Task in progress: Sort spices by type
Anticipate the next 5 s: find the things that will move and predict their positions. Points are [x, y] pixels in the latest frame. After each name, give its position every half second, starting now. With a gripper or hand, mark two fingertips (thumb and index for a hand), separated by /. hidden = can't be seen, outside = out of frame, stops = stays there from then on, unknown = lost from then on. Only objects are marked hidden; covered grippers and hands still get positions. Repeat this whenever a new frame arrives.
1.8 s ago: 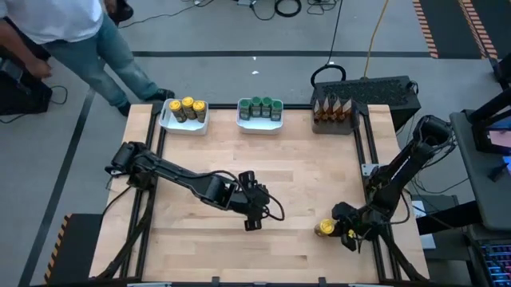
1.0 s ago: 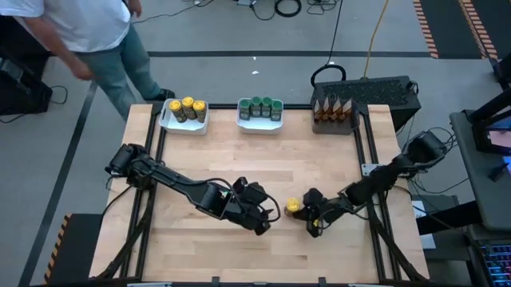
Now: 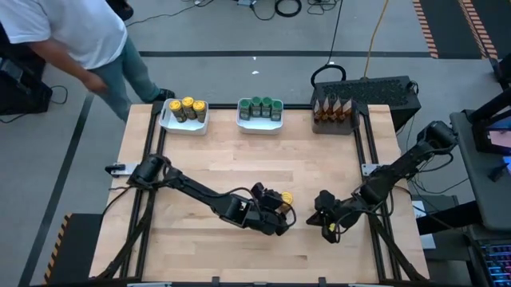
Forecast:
spice bottle with yellow cap: [285, 203] [285, 202] [285, 201] [285, 201] [286, 201] [282, 197] [271, 184] [259, 172] [216, 137] [193, 126] [186, 121]
hand on the left: [108, 88]/[104, 94] [122, 81]/[118, 88] [114, 86]/[109, 92] [109, 90]/[105, 96] [107, 54]/[105, 61] [97, 12]/[94, 22] outside outside [106, 62]/[102, 71] [103, 76]/[98, 85] [104, 77]/[99, 85]
robot's left gripper: [283, 195]/[292, 208] [286, 192]/[294, 206] [286, 188]/[294, 202] [288, 189]/[295, 203] [288, 193]/[296, 206] [288, 192]/[296, 205] [287, 190]/[294, 202] [261, 162]/[270, 173] [209, 129]/[221, 135] [179, 118]/[191, 122] [178, 113]/[189, 116]
robot's right gripper: [306, 223]/[306, 223] [308, 224]/[308, 224] [308, 224]/[308, 224] [308, 224]/[308, 224] [308, 224]/[308, 224] [308, 225]/[308, 225] [309, 226]/[309, 226] [309, 226]/[309, 226] [313, 228]/[313, 228] [304, 208]/[304, 208] [295, 196]/[295, 196]

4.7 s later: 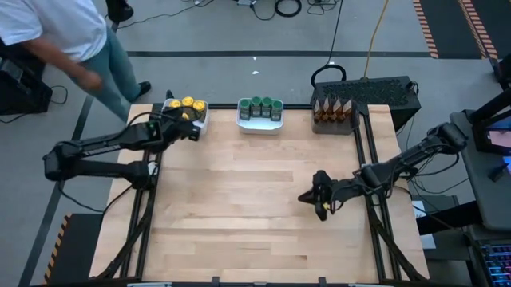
hand on the left: [101, 82]/[97, 90] [105, 74]/[100, 82] [110, 66]/[104, 74] [103, 63]/[98, 71] [83, 66]/[78, 73] [88, 84]/[84, 92] [80, 93]/[76, 101] [72, 103]/[68, 109] [71, 109]/[65, 116] [79, 108]/[73, 115] [77, 106]/[72, 113]
robot's left gripper: [179, 116]/[191, 120] [177, 111]/[189, 113] [182, 108]/[194, 109] [185, 112]/[196, 113] [184, 112]/[199, 114] [181, 105]/[196, 105] [204, 113]/[216, 116] [225, 130]/[232, 139] [220, 134]/[224, 142] [211, 139]/[213, 143] [206, 147]/[206, 148]
robot's right gripper: [299, 200]/[299, 200] [295, 196]/[295, 196] [295, 196]/[295, 196] [295, 196]/[295, 196] [295, 197]/[295, 197] [295, 198]/[295, 198] [292, 192]/[292, 192] [287, 180]/[287, 180] [291, 165]/[291, 165] [300, 159]/[300, 159] [306, 159]/[306, 159]

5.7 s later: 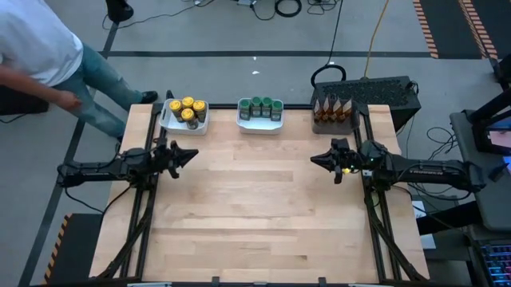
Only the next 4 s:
hand on the left: [81, 102]/[75, 109] [81, 104]/[75, 111] [81, 106]/[76, 113] [81, 106]/[76, 113] [81, 106]/[77, 113] [81, 106]/[76, 113] [82, 102]/[77, 109] [86, 93]/[81, 101] [89, 88]/[84, 96]
robot's right gripper: [310, 159]/[310, 159] [312, 160]/[312, 160] [316, 157]/[316, 157] stops

